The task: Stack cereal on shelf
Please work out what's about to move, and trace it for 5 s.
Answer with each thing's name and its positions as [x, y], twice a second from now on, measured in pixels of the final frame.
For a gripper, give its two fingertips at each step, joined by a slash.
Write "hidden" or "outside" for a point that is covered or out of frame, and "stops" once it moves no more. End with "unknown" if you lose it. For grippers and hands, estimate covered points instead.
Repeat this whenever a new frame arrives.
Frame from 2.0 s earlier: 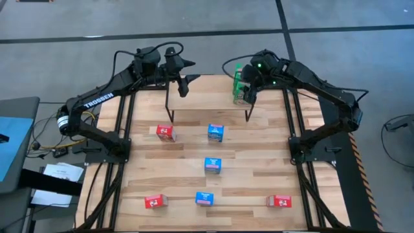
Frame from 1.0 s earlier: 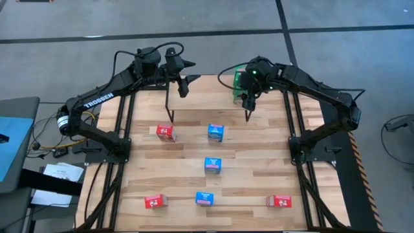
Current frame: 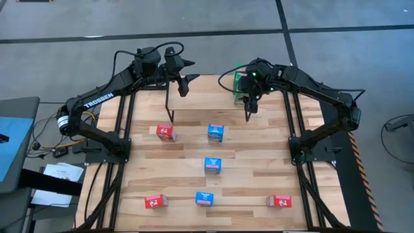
robot's right gripper: [238, 99]/[240, 89] [238, 98]/[240, 87] [243, 82]/[246, 71] [249, 79]/[254, 69] stops

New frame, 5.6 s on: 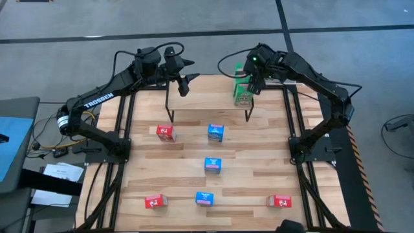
robot's left gripper: [194, 62]/[199, 73] [195, 64]/[200, 75] [213, 70]/[217, 80] [218, 74]/[222, 83] [223, 74]/[226, 83] [225, 74]/[228, 83] [226, 74]/[230, 83] [227, 75]/[231, 83] [224, 74]/[228, 82] [204, 58]/[209, 68] [187, 53]/[193, 64]
robot's right gripper: [250, 77]/[255, 66] [252, 79]/[256, 68] [253, 79]/[258, 68] [249, 76]/[254, 65] [241, 74]/[246, 63] [236, 76]/[241, 65] [235, 77]/[240, 66] [236, 77]/[240, 65] [234, 79]/[239, 68] [228, 76]/[233, 65] [222, 67]/[227, 56]

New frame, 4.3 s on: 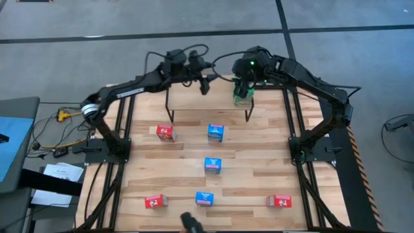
robot's left gripper: [214, 63]/[218, 73] [193, 54]/[198, 65] [185, 55]/[191, 65] [185, 55]/[191, 66] [185, 57]/[191, 67] [185, 57]/[191, 68] [185, 57]/[191, 68] [185, 57]/[191, 68] [185, 59]/[190, 70] [182, 62]/[187, 73] [174, 62]/[179, 73]
robot's right gripper: [231, 78]/[236, 67] [222, 68]/[228, 57] [220, 76]/[225, 66] [222, 81]/[229, 73] [220, 90]/[228, 83] [222, 90]/[230, 84] [225, 87]/[233, 81] [225, 85]/[234, 79] [224, 90]/[232, 82] [231, 88]/[237, 78] [239, 86]/[245, 77]

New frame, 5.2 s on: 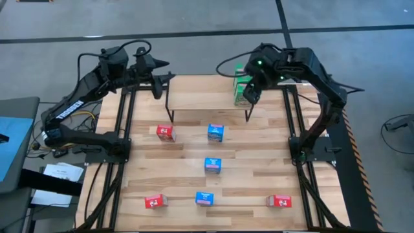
robot's left gripper: [169, 63]/[175, 74] [167, 75]/[171, 86] [170, 88]/[173, 99] [169, 92]/[172, 103] [167, 95]/[169, 106] stops
robot's right gripper: [243, 92]/[249, 83] [239, 118]/[243, 108] [237, 136]/[240, 126] [232, 141]/[234, 130] [224, 142]/[224, 131] [225, 143]/[224, 132] [225, 143]/[223, 132] [223, 139]/[222, 128] [216, 133]/[217, 123] stops

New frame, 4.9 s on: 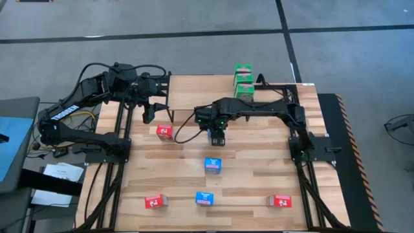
blue cereal box: [215, 133] [215, 133] [215, 133] [215, 133] [214, 132] [212, 130] [211, 126] [210, 123] [212, 123] [215, 109] [216, 91]
robot's right gripper: [215, 135]/[216, 125] [216, 134]/[217, 123] [218, 133]/[219, 122] [217, 134]/[218, 124] [216, 136]/[217, 127] [214, 133]/[215, 125] [214, 128]/[215, 120] [215, 124]/[216, 116] [217, 124]/[218, 116] [221, 114]/[222, 105] [223, 92]/[224, 83]

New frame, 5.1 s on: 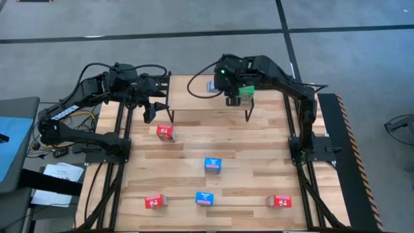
blue cereal box: [215, 87] [215, 80] [218, 88] [217, 92] [217, 95] [217, 93] stops
robot's left gripper: [167, 95]/[169, 106] [166, 94]/[169, 104] [166, 94]/[169, 104] [171, 88]/[175, 99] stops

